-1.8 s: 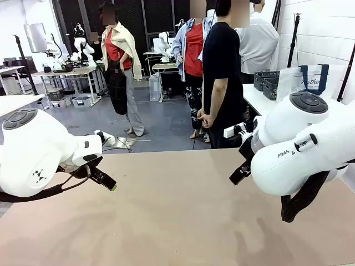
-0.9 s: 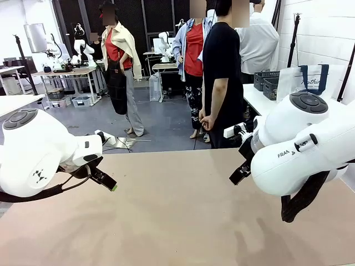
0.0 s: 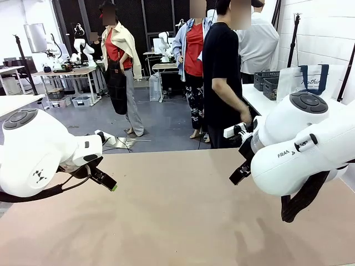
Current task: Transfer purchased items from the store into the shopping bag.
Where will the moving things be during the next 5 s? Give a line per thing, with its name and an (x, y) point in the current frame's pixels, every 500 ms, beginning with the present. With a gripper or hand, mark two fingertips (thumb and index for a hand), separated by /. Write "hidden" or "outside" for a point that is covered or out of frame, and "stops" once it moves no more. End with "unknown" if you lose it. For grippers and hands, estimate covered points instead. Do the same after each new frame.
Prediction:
translucent white shopping bag with navy handles: (309, 90) (309, 90) (307, 90) (292, 87) (277, 86) (257, 94) (231, 115) (205, 135) (189, 161) (186, 163) (186, 163)
hand on the left: (250, 120)/(248, 127) (280, 91)/(281, 96) (282, 91)/(285, 96) (266, 88)/(271, 94) (249, 88)/(255, 94) (224, 96)/(231, 102) (205, 108)/(209, 116) (186, 119)/(186, 129) (172, 140)/(171, 151) (171, 141)/(170, 152) (168, 137)/(163, 144)
hand on the right: outside outside (243, 103)/(243, 109) (248, 94)/(250, 98) (251, 86)/(255, 90) outside outside (213, 144)/(220, 159) (210, 165)/(214, 177) (210, 167)/(214, 179) (234, 137)/(235, 145)

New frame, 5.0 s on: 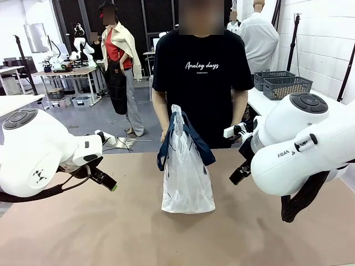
hand on the left: (168, 137)/(163, 144) (169, 138)/(166, 146) (169, 140)/(167, 149) (167, 146)/(164, 154) (174, 142)/(171, 151) (217, 147)/(216, 154) (240, 148)/(238, 155) (255, 147)/(252, 155) (259, 137)/(255, 146) (260, 113)/(254, 121) (269, 89)/(268, 96)
hand on the right: (234, 137)/(235, 145) (234, 139)/(236, 146) (231, 140)/(233, 147) (219, 131)/(220, 139) (218, 105)/(220, 111) outside outside outside outside (270, 81)/(269, 90) (265, 77)/(267, 81)
robot's left gripper: (114, 189)/(97, 179) (114, 189)/(97, 179) (114, 189)/(97, 179) (120, 176)/(102, 169) (124, 142)/(104, 139) (129, 124)/(108, 122) (134, 123)/(112, 123) (159, 110)/(135, 118) (163, 109)/(139, 117) (174, 111)/(150, 121) (180, 116)/(156, 127)
robot's right gripper: (252, 170)/(233, 183) (252, 170)/(233, 183) (251, 170)/(233, 183) (245, 162)/(225, 173) (247, 129)/(226, 138) (235, 106)/(213, 114) (233, 110)/(209, 116) (211, 110)/(186, 112) (209, 113)/(184, 113) (205, 119)/(180, 118) (203, 118)/(178, 116)

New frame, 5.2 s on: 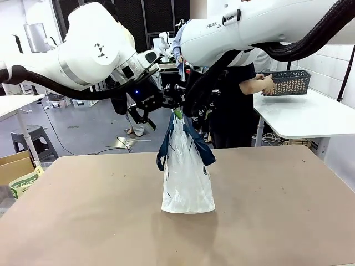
translucent white shopping bag with navy handles: (186, 163) (186, 163) (186, 163) (186, 163) (186, 163) (186, 162) (182, 161) (176, 162) (170, 162) stops
dark gray plastic basket: (285, 83) (285, 85) (293, 89) (292, 105) (276, 126) (273, 143) (274, 156) (278, 168) (281, 177) stops
brown spiral notebook: hidden hidden hidden (290, 109) (271, 131) (267, 146) (266, 158) (268, 170) (270, 180) (271, 181) (270, 168)
hand on the left: (272, 85)/(275, 91) (271, 86)/(276, 94) (273, 87)/(279, 97) (263, 90)/(266, 107) (243, 105)/(245, 122) (240, 115)/(240, 132) (240, 125)/(238, 142) (240, 135)/(239, 152) (240, 144)/(239, 160) (240, 145)/(239, 160) (245, 141)/(243, 155)
hand on the right: (263, 75)/(265, 79) (261, 77)/(265, 81) (267, 78)/(271, 82) outside (252, 103)/(260, 112) (252, 114)/(262, 123) (253, 123)/(264, 132) (253, 131)/(266, 140) (255, 137)/(268, 147) (264, 135)/(276, 145) (264, 126)/(275, 135)
robot's left gripper: (181, 119)/(157, 129) (181, 123)/(157, 133) (177, 127)/(153, 137) (177, 133)/(153, 143) (178, 135)/(155, 144) (173, 138)/(161, 142) (159, 139)/(159, 139) (136, 145)/(136, 145) (128, 144)/(128, 144) (123, 148)/(123, 148) (123, 149)/(123, 149)
robot's right gripper: (203, 119)/(178, 116) (202, 120)/(177, 117) (202, 124)/(177, 122) (206, 130)/(181, 129) (203, 130)/(181, 132) (196, 133)/(187, 134) (196, 130)/(196, 130) (204, 131)/(203, 131) (206, 132)/(206, 133) stops

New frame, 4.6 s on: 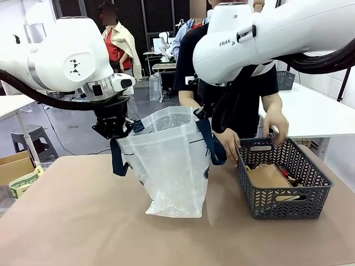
brown spiral notebook: (271, 181) (270, 164) (269, 147) (262, 141) (253, 137) (245, 134) (236, 125) (204, 101) (166, 90) (166, 124) (169, 155)
small black device with strap: (293, 184) (292, 184) (291, 184) (290, 185) (289, 186) (286, 185) (282, 160) (270, 128) (244, 112) (224, 105) (193, 98)
thick white marker: hidden hidden (267, 183) (265, 182) (262, 182) stops
hand on the left: (240, 145)/(239, 160) (247, 140)/(244, 153) (254, 135)/(250, 147) (249, 130)/(246, 141) (240, 125)/(240, 136) (232, 122)/(234, 131) (220, 115)/(222, 123) (190, 90)/(188, 91) (161, 74)/(152, 67) (159, 89)/(152, 87) (156, 89)/(156, 95)
hand on the right: (266, 135)/(278, 145) (264, 124)/(274, 133) (262, 114)/(270, 121) (266, 134)/(274, 142) (272, 162)/(280, 171) (275, 182)/(283, 192) (274, 154)/(279, 165) (263, 123)/(264, 134) (244, 106)/(238, 119) (226, 99)/(223, 115) (192, 92)/(193, 109)
robot's left gripper: (123, 149)/(123, 149) (123, 149)/(123, 149) (123, 149)/(123, 149) (123, 149)/(123, 149) (123, 149)/(123, 149) (126, 149)/(125, 149) (126, 147)/(126, 147) (122, 152)/(122, 152) (115, 153)/(115, 153) stops

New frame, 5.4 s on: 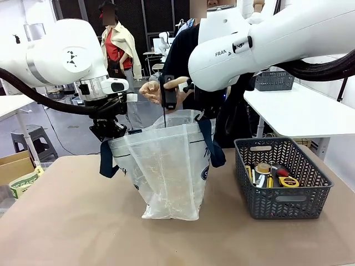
small black device with strap: (169, 93) (175, 199) stops
yellow tape measure: (288, 182) (288, 182) (288, 182) (288, 182) (287, 182) (286, 179) (284, 171) (281, 166) (280, 168) (275, 169) (265, 175)
red-handled screwdriver: (281, 171) (281, 171) (281, 171) (281, 171) hidden hidden hidden hidden hidden (255, 173) (255, 178)
small tan tape roll in dispenser: (263, 168) (263, 168) (263, 168) (263, 168) (263, 168) hidden hidden hidden (259, 169) (250, 169) (250, 169)
yellow and black utility knife: (270, 182) (270, 182) (270, 182) (270, 182) (270, 182) (270, 179) (273, 169) (272, 158) (271, 162) (270, 161) (255, 164)
slim yellow utility knife: (249, 173) (249, 173) (249, 173) (249, 173) (249, 173) hidden (261, 180) hidden (268, 147) hidden hidden
thick white marker: (260, 182) (260, 182) (260, 182) (260, 182) (260, 182) (263, 183) (266, 184) (267, 176) (275, 151) hidden hidden
hand on the left: (153, 89)/(159, 102) (163, 91)/(169, 100) (180, 104)/(174, 110) outside (263, 168)/(252, 179) (265, 176)/(258, 186) (268, 180)/(260, 187) (270, 177)/(264, 182) (273, 145)/(272, 158) outside outside
hand on the right: (165, 86)/(169, 104) (157, 120)/(166, 127) (155, 94)/(158, 101) (268, 147)/(281, 154) (267, 173)/(285, 186) (269, 172)/(284, 184) (271, 166)/(284, 178) (269, 160)/(278, 173) (271, 166)/(277, 176) (266, 168)/(270, 177) (255, 169)/(257, 185)
robot's left gripper: (116, 155)/(116, 155) (116, 155)/(116, 155) (116, 155)/(116, 155) (117, 154)/(117, 154) (124, 143)/(124, 143) stops

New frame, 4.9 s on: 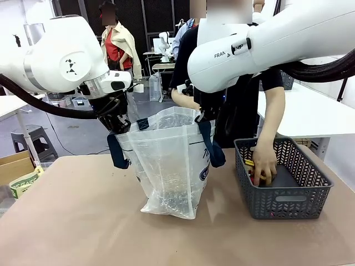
yellow tape measure: (265, 175) hidden hidden hidden (170, 109) (162, 173) (159, 194) stops
red-handled screwdriver: (255, 178) hidden hidden hidden (174, 121) hidden hidden hidden hidden hidden hidden
small tan tape roll in dispenser: (250, 169) (250, 169) (251, 169) (251, 170) (251, 170) (251, 170) (251, 170) (253, 170) (256, 173) (258, 173) (264, 146)
yellow and black utility knife: (255, 164) hidden hidden hidden (188, 119) hidden hidden hidden hidden hidden hidden
hand on the left: outside outside outside (164, 100)/(158, 123) (160, 85)/(155, 97) (168, 78)/(168, 85) outside (268, 162)/(261, 170) (268, 168)/(263, 175) (264, 170)/(258, 177) (265, 142)/(263, 151)
hand on the right: (255, 169)/(257, 185) outside outside outside (171, 103)/(180, 120) (163, 113)/(167, 126) (222, 115)/(227, 125) (261, 151)/(267, 161) (277, 180)/(288, 188) (279, 189)/(290, 198) (277, 187)/(286, 199)

